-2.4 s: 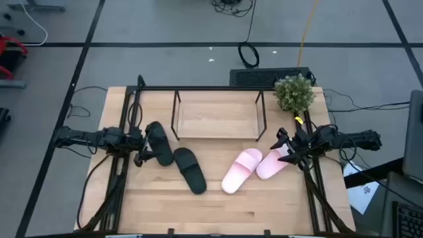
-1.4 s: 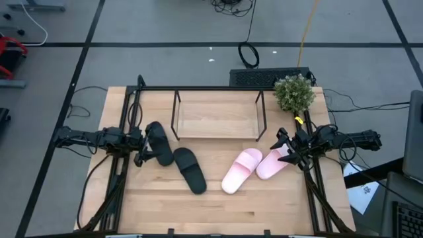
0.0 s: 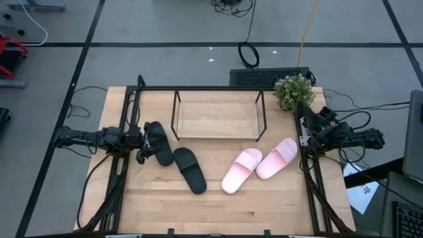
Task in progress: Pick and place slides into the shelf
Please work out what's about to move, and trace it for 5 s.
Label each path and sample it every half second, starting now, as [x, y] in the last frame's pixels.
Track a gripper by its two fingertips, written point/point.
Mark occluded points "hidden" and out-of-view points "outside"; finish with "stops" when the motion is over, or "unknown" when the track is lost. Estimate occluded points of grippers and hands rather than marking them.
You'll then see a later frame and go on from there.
robot's left gripper: [167, 138]/[165, 150] [160, 126]/[156, 137] [149, 119]/[139, 127] [150, 119]/[139, 125] [111, 93]/[98, 106] [137, 108]/[145, 120] [144, 139]/[152, 151] [152, 148]/[159, 160] [151, 141]/[158, 152] stops
robot's right gripper: [302, 108]/[295, 103] [300, 100]/[294, 95] [317, 103]/[309, 93] [313, 104]/[306, 93] [344, 93]/[336, 79] [298, 93]/[294, 75] [302, 82]/[302, 65] [300, 83]/[302, 65] [297, 84]/[298, 67] [291, 84]/[293, 67] [286, 80]/[288, 65]

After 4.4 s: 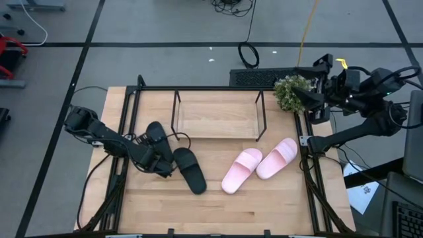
robot's left gripper: [152, 142]/[159, 153] [151, 142]/[159, 152] [151, 136]/[159, 146] [152, 134]/[159, 144] [154, 139]/[161, 149] [158, 136]/[166, 146] [152, 145]/[160, 156] [152, 142]/[160, 152] [152, 134]/[159, 144] [152, 131]/[157, 139] [154, 132]/[156, 134]
robot's right gripper: [292, 85]/[294, 68] [286, 80]/[289, 64] [281, 82]/[284, 66] [278, 83]/[281, 68] [277, 83]/[279, 68] [261, 92]/[264, 77] [258, 94]/[261, 78] [258, 94]/[261, 78] [258, 94]/[261, 79] [257, 94]/[261, 79] [254, 97]/[258, 81]

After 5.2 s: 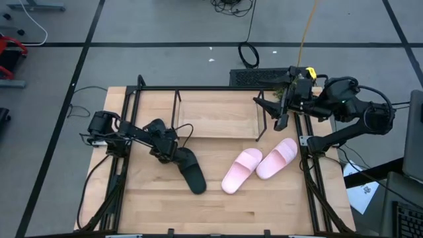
black slide sandal: [161, 141] [155, 138] [161, 153] [169, 147] [179, 128] [188, 109] [191, 105] [190, 109] [188, 113] stops
robot's left gripper: [155, 132]/[155, 133] [148, 130]/[148, 130] [153, 140]/[153, 140] [172, 137]/[172, 137] [190, 93]/[190, 93] [194, 85]/[194, 85] [193, 93]/[193, 93] [188, 99]/[188, 99] [187, 103]/[187, 103] stops
robot's right gripper: [254, 97]/[258, 82] [254, 98]/[257, 83] [255, 97]/[259, 82] [265, 92]/[268, 78] [267, 84]/[272, 71] [271, 76]/[279, 64] stops

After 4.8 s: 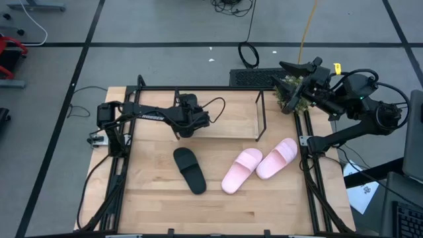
robot's left gripper: [186, 106]/[186, 106] [186, 106]/[186, 108] [186, 106]/[187, 110] [190, 102]/[192, 109] [193, 111]/[196, 121] [192, 162]/[195, 170] [193, 177]/[197, 183] [192, 169]/[196, 175] [188, 167]/[191, 173] [186, 164]/[190, 170] [184, 162]/[187, 168]
robot's right gripper: [272, 75]/[279, 63] [271, 75]/[279, 63] [271, 75]/[279, 63] [271, 75]/[279, 63] [271, 76]/[279, 63] [271, 77]/[279, 63] [268, 81]/[277, 67] [267, 84]/[275, 70] stops

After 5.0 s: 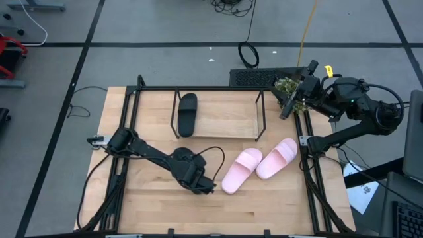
black slide sandal: [190, 171] [190, 171] [189, 170] [192, 174] [206, 168] [215, 139] [211, 110] [211, 105] [213, 106] [212, 108] [212, 110]
robot's left gripper: [184, 162]/[187, 168] [179, 161]/[183, 167] [181, 160]/[183, 163] [182, 162]/[183, 162] [197, 165]/[197, 166] [208, 122]/[208, 122] [201, 89]/[201, 89] [206, 93]/[206, 93] [208, 95]/[208, 95] [208, 97]/[208, 97] [208, 98]/[208, 98]
robot's right gripper: [267, 84]/[275, 70] [266, 85]/[274, 71] [259, 88]/[267, 74] [257, 89]/[265, 75] [257, 88]/[265, 74] [269, 78]/[278, 65] [275, 74]/[284, 62] [278, 70]/[288, 59] stops

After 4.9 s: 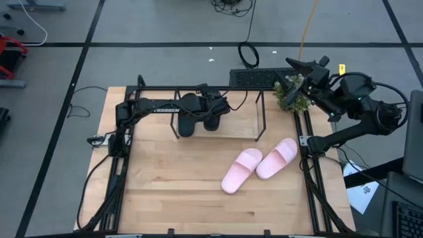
black slide sandal: [212, 110] [210, 111] [208, 112] [206, 112] stops
robot's left gripper: [208, 98]/[208, 98] [206, 96]/[206, 96] [201, 97]/[201, 97] [201, 102]/[201, 102] [201, 103]/[201, 103] [201, 103]/[201, 103] [201, 104]/[201, 104] [202, 106]/[202, 107] [202, 106]/[202, 107] [202, 105]/[203, 109] [203, 102]/[205, 108]
robot's right gripper: [275, 70]/[286, 59] [275, 70]/[286, 59] [272, 71]/[282, 60] [265, 74]/[276, 63] stops

